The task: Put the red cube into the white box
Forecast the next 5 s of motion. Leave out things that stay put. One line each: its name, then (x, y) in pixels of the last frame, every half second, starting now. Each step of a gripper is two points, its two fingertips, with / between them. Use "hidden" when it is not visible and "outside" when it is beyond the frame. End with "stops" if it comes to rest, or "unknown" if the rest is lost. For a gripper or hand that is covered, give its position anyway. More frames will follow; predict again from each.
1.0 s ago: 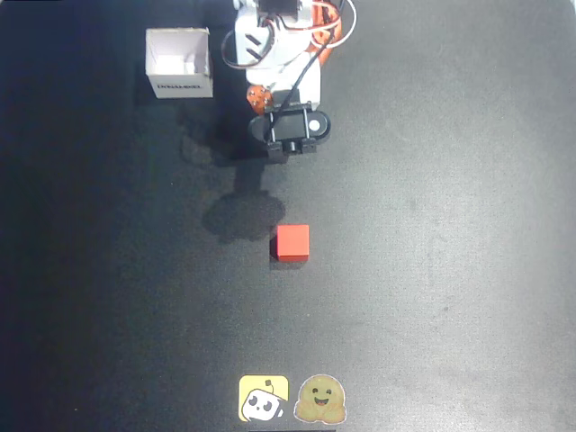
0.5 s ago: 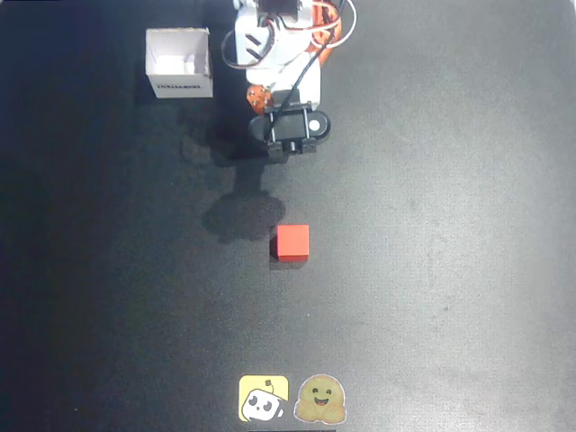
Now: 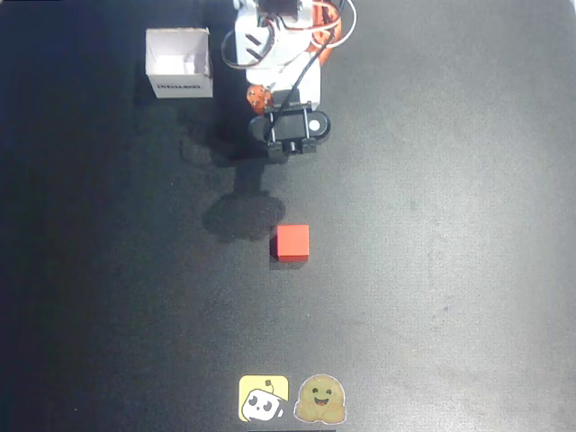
red cube: (292, 243) (292, 243) (292, 243) hidden (292, 243) (292, 243) (293, 242) (282, 224) (224, 145) (183, 66) (160, 44)
gripper: (291, 138)/(291, 138) (291, 140)/(274, 142) (295, 151)/(270, 155) (307, 211)/(277, 217) (316, 235)/(283, 242) (318, 242)/(286, 249) (318, 237)/(299, 241) (312, 225)/(294, 227) (243, 146)/(225, 139) (205, 77)/(193, 64) (177, 66)/(168, 52)

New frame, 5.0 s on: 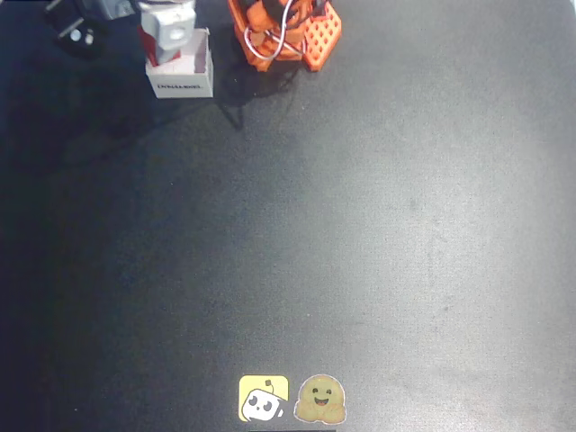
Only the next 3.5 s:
red cube: (160, 44) (176, 61) (181, 60) (185, 59) stops
gripper: (177, 66)/(168, 52) (193, 61)/(177, 38) (176, 74)/(175, 73) (251, 158)/(251, 158) (283, 131)/(283, 131) (289, 133)/(289, 133) stops

